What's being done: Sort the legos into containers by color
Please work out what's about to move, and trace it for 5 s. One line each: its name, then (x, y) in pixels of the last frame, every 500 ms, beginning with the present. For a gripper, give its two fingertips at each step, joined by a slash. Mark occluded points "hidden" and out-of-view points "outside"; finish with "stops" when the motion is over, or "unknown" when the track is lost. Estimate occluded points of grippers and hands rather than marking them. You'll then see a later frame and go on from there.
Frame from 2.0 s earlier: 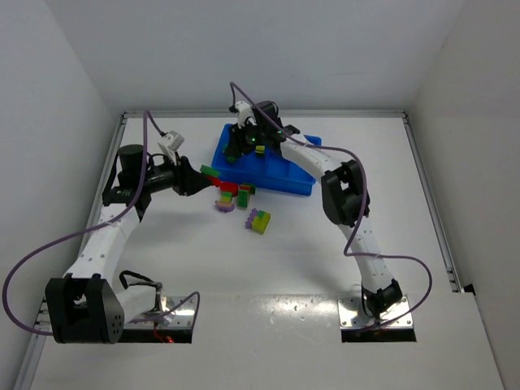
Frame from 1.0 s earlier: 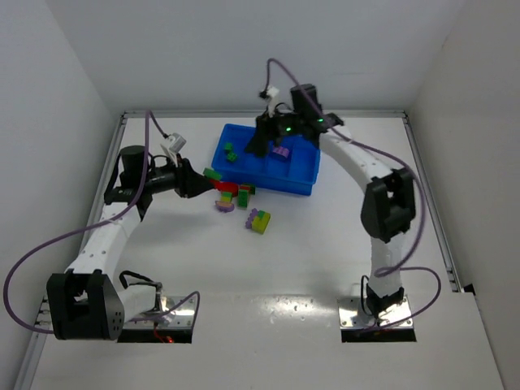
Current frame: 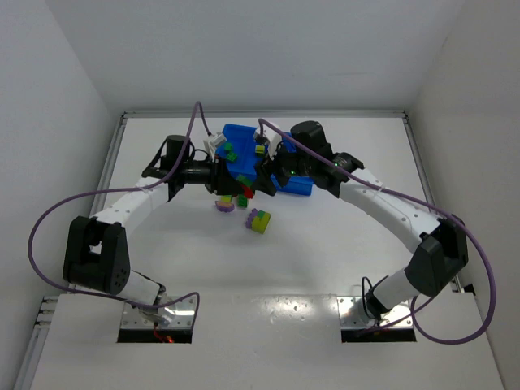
green rectangular brick: (244, 180) (247, 180) hidden hidden hidden (246, 139) (241, 151) (234, 162) hidden (234, 162) hidden
long red brick: (245, 190) (249, 191) (247, 197) (245, 202) (238, 196) (218, 183) (209, 173) (211, 172) (262, 162) (301, 149) (302, 158)
robot's left gripper: (241, 188)/(245, 190) (246, 187)/(249, 190) (247, 188)/(251, 191) (243, 206)/(247, 209) (232, 193)/(238, 197) (213, 181)/(220, 184) (201, 170)/(209, 173) (204, 169)/(211, 171) (261, 160)/(267, 164) (297, 146)/(302, 149) (295, 148)/(306, 154)
robot's right gripper: (252, 185)/(263, 168) (249, 187)/(256, 174) (251, 183)/(253, 180) (272, 169)/(275, 165) (304, 165)/(307, 162) (254, 144)/(257, 141) (235, 153)/(237, 151) (227, 158)/(238, 149) (344, 118)/(366, 110) (353, 181)/(374, 175) (347, 183)/(366, 177)

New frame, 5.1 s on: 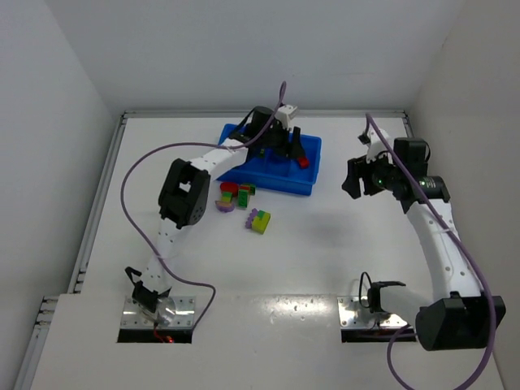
rounded red brick: (229, 188) (229, 188) (229, 188) (229, 188) (229, 188) (229, 189) (231, 192) (234, 203) (244, 204) (248, 203) (250, 201)
rounded purple patterned brick: (224, 206) (224, 206) (224, 206) (224, 206) (224, 206) (224, 206) (223, 208) (223, 221) (229, 223) (233, 223) (236, 221)
small green square brick: (227, 195) (227, 195) (227, 195) (227, 195) (227, 195) hidden hidden hidden (237, 211) (241, 211) (243, 209)
robot's left gripper: (294, 148)/(306, 154) (220, 119)/(237, 130) (189, 188)/(205, 195) (201, 194)/(217, 200) (218, 188)/(233, 192) (220, 194)/(233, 198) (222, 197)/(230, 199) (219, 205)/(227, 210) (232, 211)/(238, 218) (235, 208)/(241, 215) (236, 207)/(243, 214)
robot's right gripper: (343, 186)/(361, 178) (292, 217)/(301, 200) (284, 214)/(294, 198) (287, 213)/(298, 197) (291, 215)/(302, 199) (291, 215)/(303, 200) (292, 216)/(304, 200) (284, 215)/(294, 201) (262, 206)/(270, 196) (259, 205)/(266, 201) (254, 203)/(259, 200)

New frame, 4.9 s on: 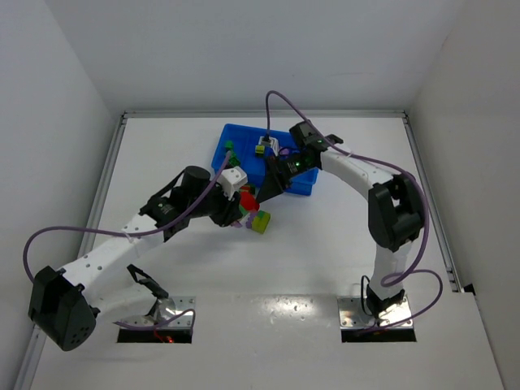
rounded red brick: (249, 202) (255, 195) (275, 175) (295, 156) (302, 159) (306, 170) (306, 176) hidden (305, 177) stops
rounded purple patterned brick: (235, 222) (238, 219) (238, 213) (238, 206) (241, 192) (235, 182) (236, 182) (236, 185) (239, 188) (248, 187) (252, 190)
small green square brick: (242, 210) (244, 207) (244, 201) (243, 194) (246, 179) (240, 170) (240, 170) (241, 174) (243, 176) (252, 176) (259, 181)
lime green brick: hidden hidden hidden (240, 199) (243, 185) (238, 175) (238, 175) (239, 179) (241, 181) (249, 181) (255, 185)
robot's left gripper: (236, 207)/(242, 214) (238, 207)/(244, 214) (239, 207)/(245, 214) (236, 199)/(243, 205) (238, 174)/(246, 179) (233, 168)/(240, 171) (231, 168)/(238, 168) (234, 175)/(240, 175) (236, 178)/(243, 177) (244, 177)/(252, 176) (251, 182)/(259, 181)
robot's right gripper: (256, 202)/(261, 199) (250, 205)/(252, 205) (262, 188)/(264, 189) (296, 157)/(302, 156) (305, 162)/(312, 158) (296, 178)/(311, 170) (272, 184)/(282, 167) (281, 188)/(286, 165) (270, 202)/(268, 181) (253, 209)/(246, 192) (249, 208)/(243, 195)

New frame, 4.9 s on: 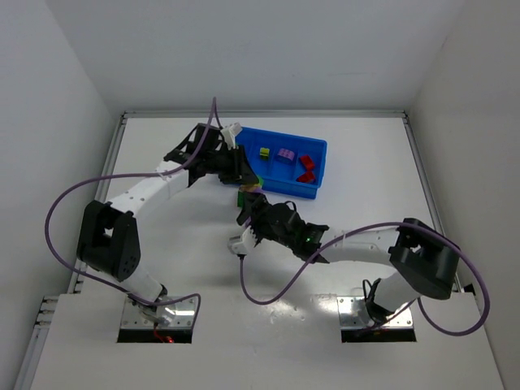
rounded purple patterned brick: (252, 190) (254, 192) (256, 194) (256, 198) (255, 204) hidden (284, 154) (288, 149) (289, 153) (290, 165) (289, 171)
small green square brick: (258, 180) (260, 183) (261, 185) (260, 185) (259, 185) (245, 177) (227, 170) (224, 172) (226, 173) (228, 172) (230, 175)
lime green brick: (255, 185) (257, 187) (258, 189) (257, 190) (255, 191) (242, 182) (225, 177) (222, 178) (224, 179) (225, 178) (228, 181)
robot's left gripper: (251, 182)/(258, 180) (253, 184)/(259, 183) (254, 186)/(261, 185) (254, 186)/(261, 185) (253, 187)/(260, 186) (240, 176)/(247, 174) (214, 168)/(222, 169) (216, 171)/(224, 174) (219, 172)/(226, 174) (220, 171)/(227, 174) (223, 173)/(229, 176)
robot's right gripper: (249, 208)/(242, 194) (245, 202)/(243, 198) (250, 210)/(242, 197) (250, 198)/(246, 191) (248, 203)/(244, 197) (242, 214)/(241, 206) (275, 177)/(282, 170) (283, 137)/(289, 136) (279, 147)/(285, 145) (281, 163)/(287, 161) (275, 172)/(289, 166)

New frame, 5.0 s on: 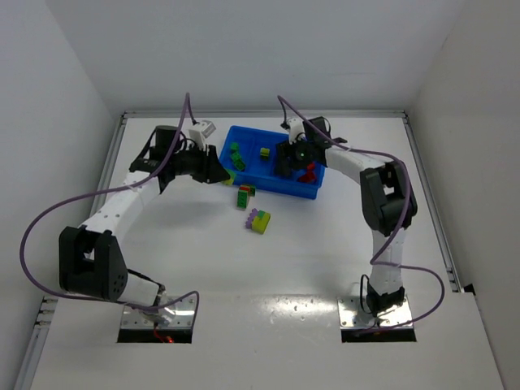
small green square brick: (230, 175) (237, 183) (245, 189) (246, 191) (246, 191) (245, 185) (245, 184) (246, 185) (246, 187) (260, 174) (252, 150)
lime green brick: (227, 180) (234, 189) (241, 196) (243, 198) (243, 199) (242, 192) (242, 190) (242, 193) (243, 195) (242, 200) (223, 182)
robot's left gripper: (223, 173)/(229, 176) (234, 183)/(234, 184) (242, 189)/(241, 191) (244, 191)/(243, 193) (244, 192)/(243, 193) (242, 197)/(242, 201) (243, 197)/(243, 202) (243, 197)/(243, 200) (243, 197)/(243, 200) (242, 203)/(242, 206) (220, 181)/(224, 184)
robot's right gripper: (276, 171)/(289, 165) (270, 169)/(275, 161) (255, 189)/(256, 181) (248, 197)/(248, 190) (247, 197)/(247, 195) (248, 187)/(247, 183) (248, 190)/(247, 186) (247, 195)/(247, 192) (248, 195)/(247, 192) (262, 179)/(262, 176) (254, 156)/(258, 153)

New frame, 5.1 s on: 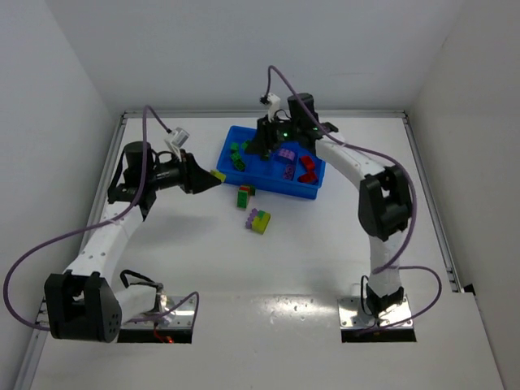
small green square brick: (247, 145) (245, 156) (245, 155) (245, 154) hidden hidden hidden (245, 154) hidden hidden (246, 153)
lime green brick: (218, 175) (215, 175) (225, 166) (239, 159) (260, 157) (262, 168) stops
robot's left gripper: (216, 177)/(221, 180) (212, 176)/(218, 179) (213, 177)/(218, 179) (242, 160)/(249, 162) (258, 157)/(265, 158) (254, 157)/(267, 161) (239, 167)/(253, 173) (232, 206)/(245, 210) (235, 201)/(252, 204) (237, 197)/(247, 200) (241, 203)/(248, 207)
robot's right gripper: (246, 151)/(250, 148) (239, 162)/(244, 159) (233, 161)/(249, 152) (312, 136)/(336, 123) (330, 178)/(353, 167) (328, 180)/(351, 168) (326, 180)/(349, 169) (327, 180)/(349, 168) (327, 182)/(349, 170) (327, 182)/(349, 171) (313, 189)/(330, 177)

